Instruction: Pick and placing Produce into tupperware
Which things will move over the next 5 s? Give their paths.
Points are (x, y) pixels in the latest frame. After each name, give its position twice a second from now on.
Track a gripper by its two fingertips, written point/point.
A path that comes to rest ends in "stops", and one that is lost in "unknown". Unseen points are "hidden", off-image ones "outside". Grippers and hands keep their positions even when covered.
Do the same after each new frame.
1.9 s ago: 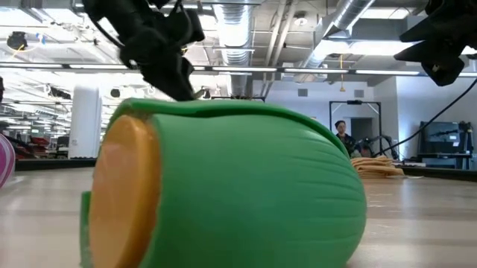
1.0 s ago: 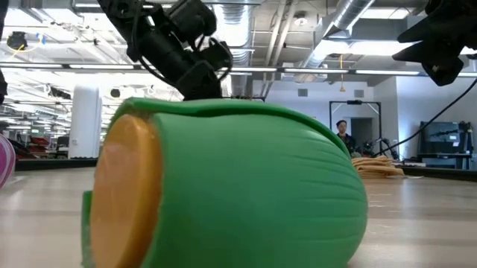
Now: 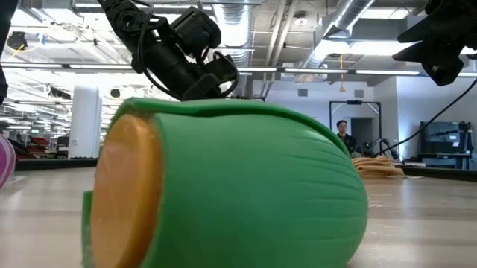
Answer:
robot's left gripper: (240, 139)/(241, 137) (242, 130)/(244, 127) (181, 105)/(172, 101) (158, 122)/(136, 124) (152, 146)/(127, 147) (161, 144)/(128, 148) (164, 156)/(128, 160) (161, 164)/(125, 168) (154, 170)/(123, 173) (150, 170)/(127, 172) (150, 164)/(129, 165)
robot's right gripper: (399, 40)/(394, 57) (399, 40)/(394, 58) (399, 41)/(393, 58) (386, 41)/(384, 59) (388, 42)/(386, 61) (386, 47)/(385, 65) (386, 44)/(384, 63) stops

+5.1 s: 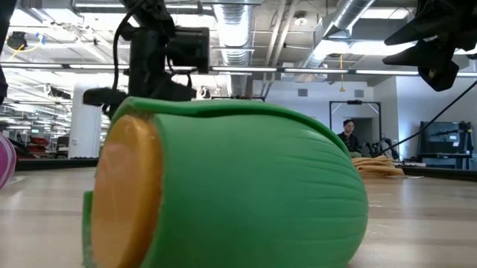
purple toy grapes: hidden (192, 103) (226, 90) (243, 86) (248, 96) (256, 98) hidden hidden hidden hidden hidden
robot's left gripper: (153, 158)/(132, 159) (196, 115)/(181, 114) (227, 100)/(217, 101) (246, 91)/(239, 92) (243, 108)/(238, 109) (257, 105)/(257, 106) (270, 125)/(272, 126) (269, 125)/(272, 126) (270, 117)/(272, 115) (215, 113)/(200, 97) (171, 102)/(147, 78)
robot's right gripper: (386, 43)/(384, 62) (386, 44)/(384, 63) (386, 44)/(384, 63) (386, 44)/(384, 63) (386, 44)/(384, 63) (386, 45)/(384, 63) (386, 47)/(384, 65) (384, 56)/(383, 73) (385, 56)/(384, 73) (399, 51)/(393, 71) (406, 54)/(397, 73)

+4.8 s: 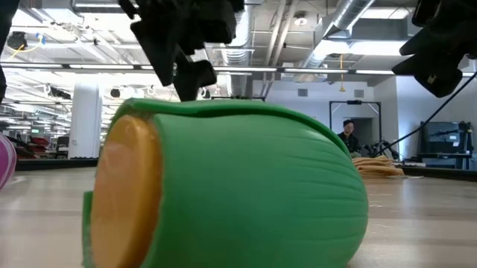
robot's left gripper: (187, 109)/(166, 86) (149, 79)/(136, 54) (108, 62)/(102, 37) (84, 46)/(79, 16) (72, 45)/(65, 15) (66, 46)/(59, 19) (66, 47)/(59, 22) (67, 48)/(60, 25) (67, 50)/(59, 29) (70, 50)/(63, 31) (68, 51)/(63, 34)
robot's right gripper: (400, 52)/(393, 71) (421, 62)/(407, 79) outside outside outside outside outside outside outside outside outside

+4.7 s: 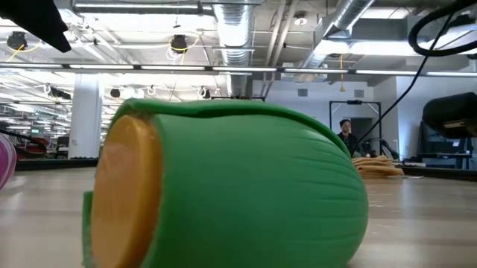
purple toy eggplant: hidden hidden hidden hidden hidden (374, 49) (315, 36) (277, 65) (260, 92) hidden hidden
robot's left gripper: (69, 50)/(63, 31) (68, 51)/(63, 36) (68, 52)/(63, 37) (68, 52)/(63, 37) (69, 51)/(65, 36) (72, 50)/(68, 35) (76, 48)/(72, 34) (82, 44)/(81, 31) (87, 42)/(89, 28) (87, 42)/(89, 28) (92, 39)/(95, 25)
robot's right gripper: outside outside outside outside outside/(460, 141) (357, 32)/(343, 55) (308, 16)/(301, 35) (265, 57)/(264, 70) (250, 101)/(253, 110) (243, 108)/(247, 117) (247, 118)/(251, 125)

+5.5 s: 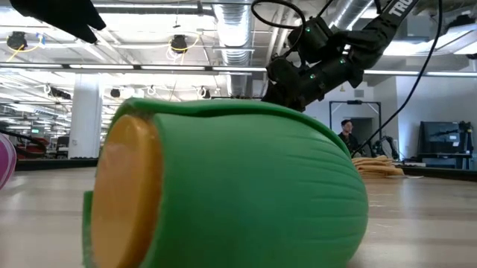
robot's left gripper: (96, 41)/(102, 28) (96, 41)/(102, 28) (96, 41)/(102, 28) (96, 41)/(102, 28) (97, 41)/(102, 28) (99, 39)/(105, 26) (100, 38)/(106, 25) (107, 33)/(111, 24) (119, 38)/(131, 26) (117, 41)/(121, 34) (111, 46)/(112, 42)
robot's right gripper: (247, 118)/(251, 125) (246, 116)/(250, 124) (245, 115)/(250, 124) (243, 94)/(244, 109) (293, 67)/(285, 86) (364, 41)/(349, 68) outside/(425, 45) outside outside outside outside

